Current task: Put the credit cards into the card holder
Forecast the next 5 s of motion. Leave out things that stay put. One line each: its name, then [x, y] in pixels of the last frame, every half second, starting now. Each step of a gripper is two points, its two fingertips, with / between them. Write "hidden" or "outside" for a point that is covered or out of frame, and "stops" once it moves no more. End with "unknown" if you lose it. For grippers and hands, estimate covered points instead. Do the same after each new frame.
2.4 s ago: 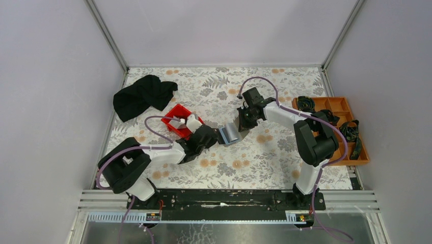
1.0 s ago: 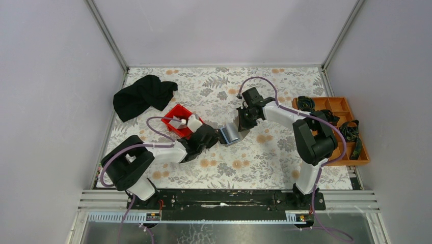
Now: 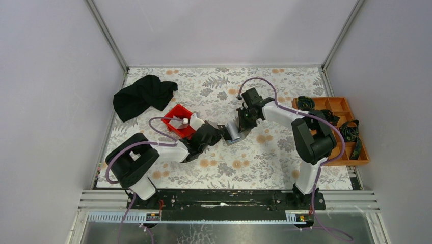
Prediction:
robot's right gripper: [239, 131]/[239, 131] [241, 131]/[241, 131] [243, 127]/[243, 127] [242, 123]/[244, 123] [243, 115]/[247, 115] [245, 119]/[249, 119] [246, 122]/[246, 122] stops

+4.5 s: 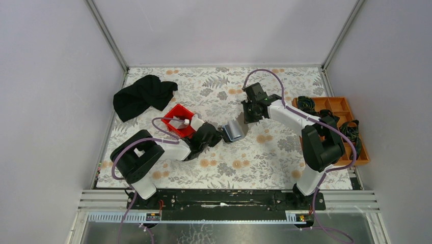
grey card holder with blue sleeves: [236, 129] [236, 129] [237, 130] [238, 131] [239, 131] [241, 131] [242, 131] [246, 131] stops
black credit card: [223, 134] [226, 132] [232, 127] [235, 127] [235, 129] [234, 130] [235, 130] [244, 127] stops
robot's left gripper: [223, 133]/[223, 133] [225, 131]/[225, 131] [230, 125]/[230, 125] [233, 126]/[233, 126] [233, 128]/[233, 128] [234, 129]/[234, 129] [237, 128]/[237, 128] [242, 126]/[242, 126] [243, 126]/[243, 126] [245, 126]/[245, 126] [247, 125]/[247, 125]
robot's right gripper: [246, 122]/[246, 122] [246, 123]/[246, 123] [246, 124]/[246, 124] [246, 126]/[247, 126] [248, 129]/[253, 129] [250, 127]/[256, 128] [249, 126]/[255, 127] [249, 125]/[256, 126] [248, 126]/[257, 127] [248, 126]/[257, 128] [255, 127]/[260, 127]

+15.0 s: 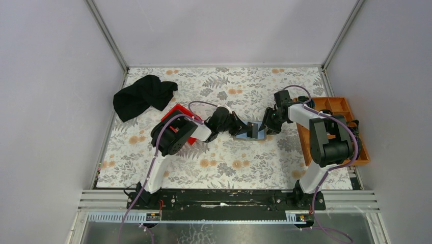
grey card holder with blue sleeves: [250, 131] [250, 131] [250, 131] [250, 131] [250, 131] [250, 131] [249, 131] [248, 133] [245, 134] [242, 135] [240, 136]
robot's left gripper: [250, 127]/[250, 127] [250, 128]/[250, 128] [249, 128]/[249, 128] [249, 129]/[252, 128] [250, 129]/[254, 129] [250, 130]/[256, 130] [249, 130]/[257, 131] [248, 131]/[257, 132] [243, 132]/[254, 133] [240, 132]/[251, 133] [238, 134]/[250, 135]
robot's right gripper: [260, 130]/[267, 133] [267, 129]/[272, 131] [270, 131]/[271, 131] [268, 132]/[268, 132] [267, 132]/[268, 132] [267, 132]/[267, 132] [266, 132]/[267, 132] [265, 132]/[265, 132] [260, 131]/[261, 131] [257, 130]/[258, 130] [256, 130]/[257, 130]

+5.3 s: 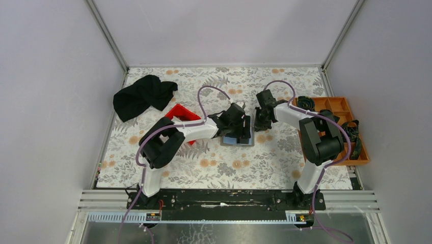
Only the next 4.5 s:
robot's left gripper: [237, 134]/[249, 135] [238, 135]/[249, 136] [241, 138]/[252, 139] [240, 136]/[252, 137] [237, 126]/[250, 127] [212, 120]/[226, 117] [183, 136]/[194, 128] [171, 144]/[180, 133] [165, 147]/[172, 135] [164, 147]/[171, 134]
robot's right gripper: [256, 130]/[256, 130] [256, 130]/[256, 130] [255, 130]/[255, 130] [255, 129]/[256, 129] [255, 126]/[259, 126] [231, 102]/[238, 101] [190, 111]/[195, 108] [177, 117]/[182, 113] [176, 122]/[181, 118] [175, 122]/[178, 120]

